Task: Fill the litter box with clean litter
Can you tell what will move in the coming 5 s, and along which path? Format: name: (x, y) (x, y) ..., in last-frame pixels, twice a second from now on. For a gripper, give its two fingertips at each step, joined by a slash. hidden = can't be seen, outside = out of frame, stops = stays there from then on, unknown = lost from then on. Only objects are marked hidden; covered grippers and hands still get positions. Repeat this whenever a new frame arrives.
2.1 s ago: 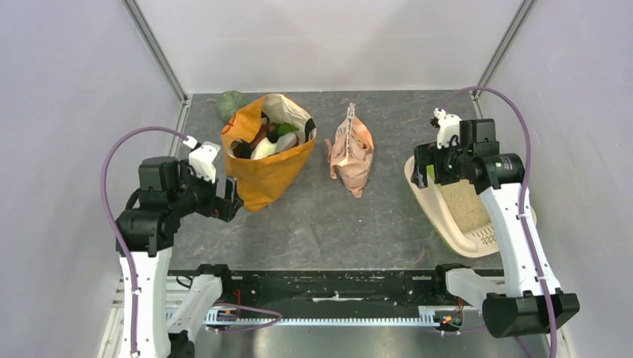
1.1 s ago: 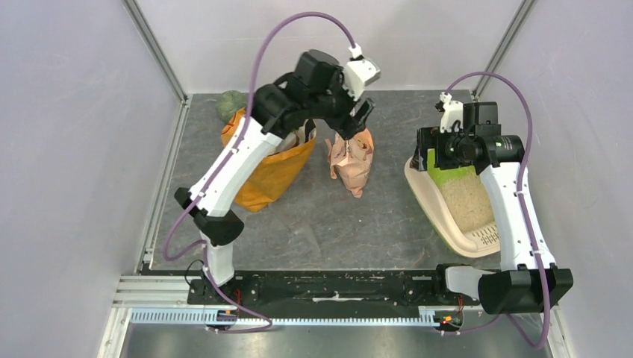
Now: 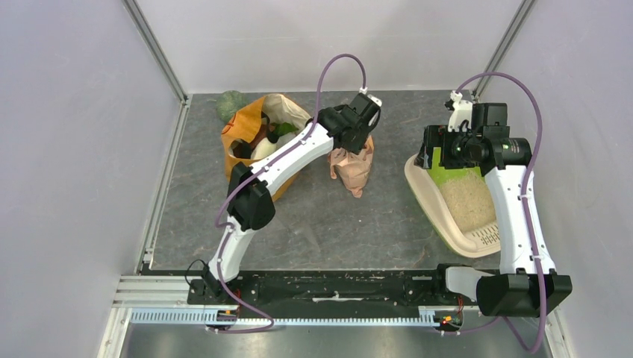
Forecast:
pink litter bag: (351, 155) (351, 157) (339, 183) (333, 198) (331, 206) (329, 212) stops
long grey bag clip: hidden (347, 122) (359, 156) (362, 179) (358, 185) (356, 189) (356, 189) (357, 185) (364, 159) (372, 133) (370, 130)
clear plastic scoop: (303, 228) (303, 228) (303, 228) (299, 230) (294, 233) stops
robot's left gripper: (345, 142)/(355, 148) (349, 155)/(349, 155) (337, 177)/(337, 177) (316, 203)/(316, 204) (323, 191)/(322, 198) (317, 197)/(317, 199) stops
robot's right gripper: (417, 162)/(444, 161) (416, 162)/(442, 161) (417, 160)/(444, 156) (403, 178)/(419, 162) (373, 196)/(374, 167) (361, 197)/(360, 171) (352, 200)/(350, 185) (351, 196)/(350, 183) (350, 190)/(350, 190) (365, 154)/(365, 154) (369, 124)/(369, 124)

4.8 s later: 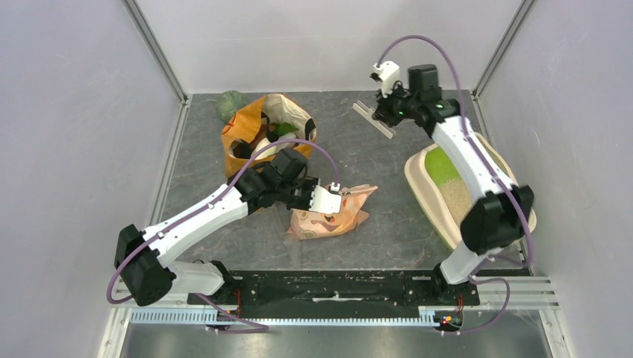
long grey bag clip: (374, 119) (363, 149) (358, 155) stops
robot's left gripper: (316, 199)/(316, 199) (316, 199)/(316, 199) (316, 199)/(316, 199) (316, 210)/(316, 212) (316, 212)/(314, 218) (316, 214)/(313, 219) (315, 216)/(313, 220) (311, 195)/(309, 213) (295, 170)/(306, 190) (292, 180)/(303, 200) (288, 177)/(301, 197)
robot's right gripper: (376, 115)/(376, 115) (363, 144)/(363, 144) (352, 156)/(368, 146) (347, 171)/(359, 165) (344, 194)/(352, 190) (343, 195)/(353, 189) (346, 204)/(348, 202) (350, 197)/(350, 197) (353, 199)/(353, 199) (353, 187)/(364, 176) (361, 181)/(380, 187)

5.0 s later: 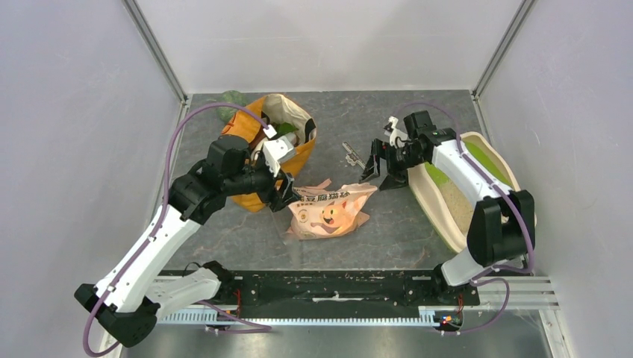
robot's left gripper: (288, 177)/(301, 196) (288, 175)/(301, 194) (287, 178)/(300, 198) (283, 192)/(293, 211) (283, 194)/(299, 205) (305, 199)/(305, 199) (295, 214)/(295, 214) (293, 214)/(293, 214) (293, 212)/(293, 212) (293, 188)/(293, 188) (286, 186)/(290, 198)
robot's right gripper: (360, 181)/(379, 188) (353, 180)/(359, 185) (356, 187)/(359, 189) (363, 198)/(365, 197) (364, 204)/(366, 201) (365, 208)/(368, 203) (354, 189)/(359, 172) (331, 204)/(328, 183) (327, 201)/(327, 201) (335, 180)/(335, 180) (329, 183)/(329, 183)

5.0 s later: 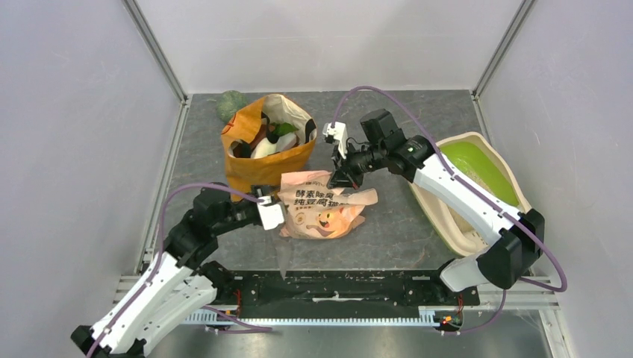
pink litter bag: (322, 206) (324, 208) (325, 211) (325, 215) (322, 218) (321, 216) (324, 205) (319, 210) (319, 217) stops
robot's left gripper: (283, 186)/(288, 204) (288, 163)/(295, 195) (309, 176)/(305, 207) (311, 199)/(311, 199) (305, 202)/(305, 202) (308, 192)/(308, 192) (310, 181)/(310, 181) (298, 219)/(298, 219) (299, 230)/(299, 230) stops
robot's right gripper: (328, 185)/(328, 185) (324, 197)/(324, 197) (322, 202)/(322, 202) (328, 213)/(331, 192) (354, 213)/(355, 189) (348, 204)/(348, 204) (355, 184)/(355, 184) (354, 221)/(358, 198) (340, 197)/(346, 183) (337, 224)/(341, 207) (337, 223)/(342, 205)

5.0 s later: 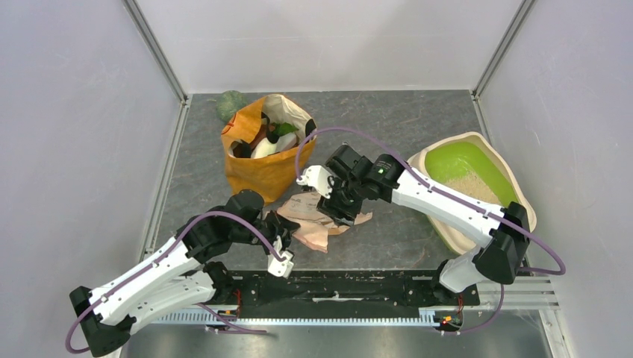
pink litter bag: (319, 219) (319, 219) (319, 219) (322, 215) (324, 210) (325, 206) (326, 207) (325, 208) stops
robot's left gripper: (299, 228)/(299, 228) (299, 228)/(299, 228) (299, 227)/(299, 227) (302, 213)/(301, 216) (313, 182)/(310, 210) (320, 194)/(318, 207) (313, 202)/(313, 202) (312, 197)/(312, 197) stops
robot's right gripper: (337, 222)/(342, 205) (330, 217)/(336, 197) (338, 220)/(342, 202) (346, 208)/(346, 208) (344, 202)/(344, 202) (341, 197)/(341, 197) (336, 199)/(342, 194) (357, 198)/(362, 178) (346, 208)/(350, 191) (343, 204)/(348, 187) (351, 204)/(354, 198)

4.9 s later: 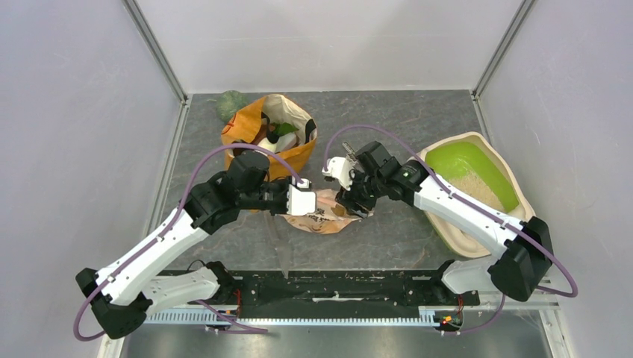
pink litter bag: (322, 211) (320, 204) (319, 203) (318, 201) (316, 197) stops
clear plastic scoop: (282, 243) (282, 243) (282, 243) (282, 243) (282, 243) (282, 243) (282, 243) (282, 243) hidden hidden (301, 69)
robot's left gripper: (309, 197)/(309, 197) (309, 200)/(309, 200) (308, 206)/(308, 206) (307, 196)/(307, 196) (304, 173)/(306, 204) (278, 234)/(264, 260) (297, 252)/(277, 266) (308, 255)/(308, 255) (341, 149)/(341, 149) (270, 59)/(270, 59) (281, 64)/(281, 64)
robot's right gripper: (348, 212)/(354, 195) (347, 190)/(347, 190) (345, 191)/(345, 191) (343, 176)/(357, 168) (350, 183)/(366, 170) (355, 179)/(376, 162) (362, 172)/(384, 158) (366, 169)/(388, 156) (380, 132)/(404, 125) (361, 105)/(374, 100) (353, 79)/(356, 78)

